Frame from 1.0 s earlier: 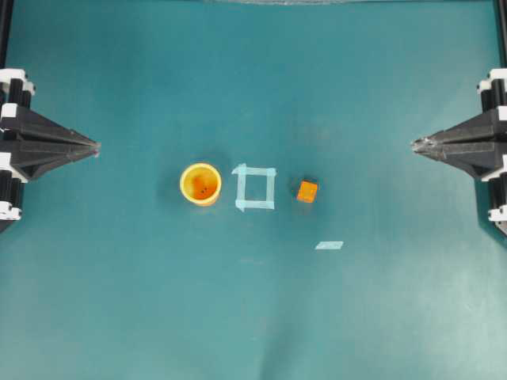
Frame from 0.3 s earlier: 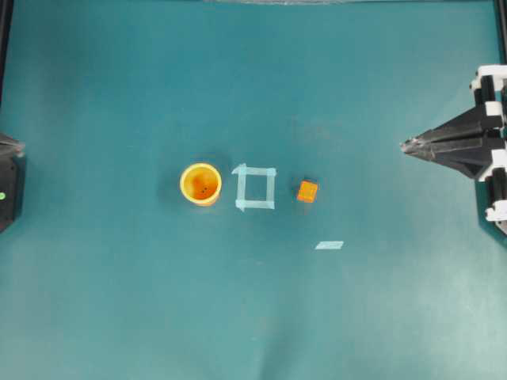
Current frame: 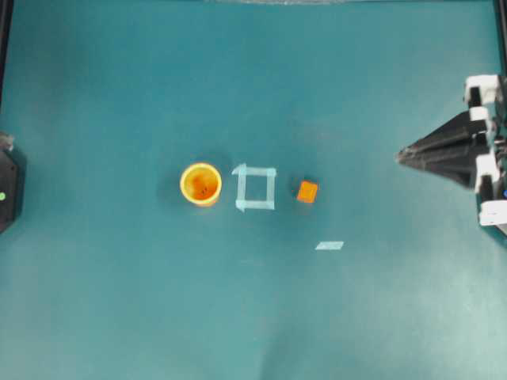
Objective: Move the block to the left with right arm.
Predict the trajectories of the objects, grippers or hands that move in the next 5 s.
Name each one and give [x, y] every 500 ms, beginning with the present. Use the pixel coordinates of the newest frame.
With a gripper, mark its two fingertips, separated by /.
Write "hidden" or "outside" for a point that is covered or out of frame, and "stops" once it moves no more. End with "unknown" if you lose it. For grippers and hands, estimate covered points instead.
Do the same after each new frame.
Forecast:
orange block: [307, 192] [307, 192] [307, 192] [307, 192] [310, 192] [292, 179] [268, 163] [198, 156] [133, 158] [113, 160] [109, 161]
right gripper: [397, 154]/[397, 161] [357, 166]/[356, 192] [303, 174]/[300, 203] [300, 176]/[296, 206] [305, 181]/[302, 203] [289, 168]/[285, 190] [266, 151]/[262, 174] [196, 143]/[190, 168] [130, 145]/[124, 170] [111, 147]/[104, 172] [107, 148]/[101, 173]

